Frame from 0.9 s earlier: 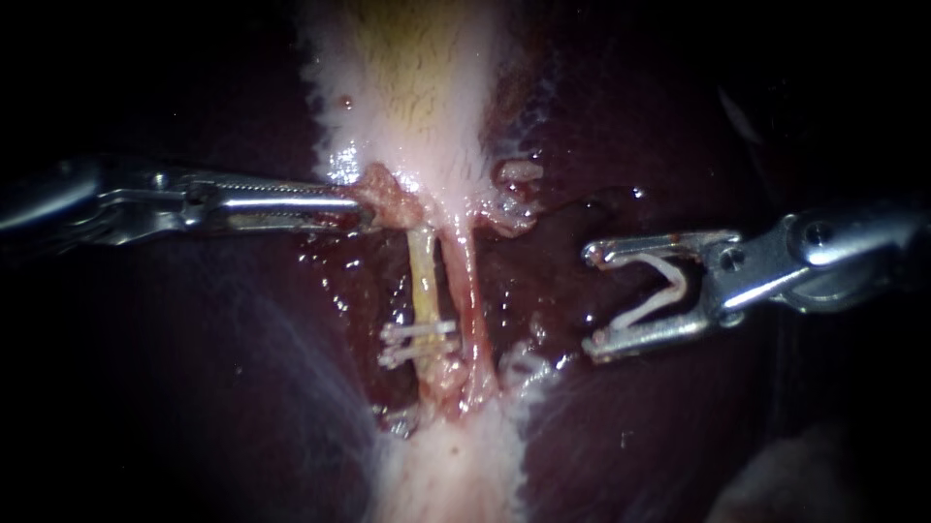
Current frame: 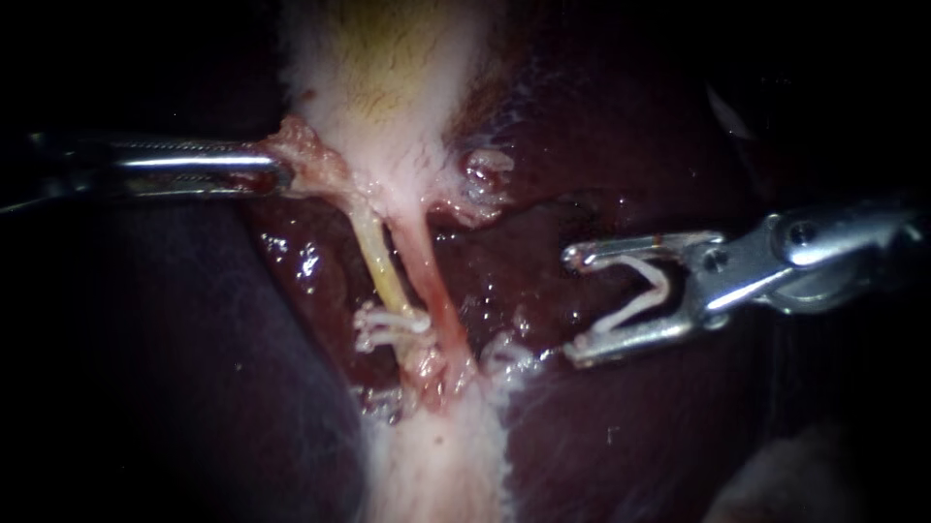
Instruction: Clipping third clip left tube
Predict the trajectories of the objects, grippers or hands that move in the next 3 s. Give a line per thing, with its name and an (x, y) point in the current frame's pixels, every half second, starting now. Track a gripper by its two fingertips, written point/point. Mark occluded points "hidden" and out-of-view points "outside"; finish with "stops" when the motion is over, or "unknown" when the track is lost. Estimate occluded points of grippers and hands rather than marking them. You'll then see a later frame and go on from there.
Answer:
white surgical clip: (626, 299) (563, 290) (499, 281) (436, 272) (398, 275) (371, 266) (364, 244)
yellowish duct: (387, 280) (386, 280) (385, 279) (384, 279) (381, 278) (379, 273) (377, 264)
right gripper: (566, 257)/(569, 353) (509, 252)/(502, 341) (452, 246)/(436, 330) (396, 241)/(370, 318) (356, 249)/(339, 320) (325, 244)/(314, 311) (313, 224)/(301, 292)

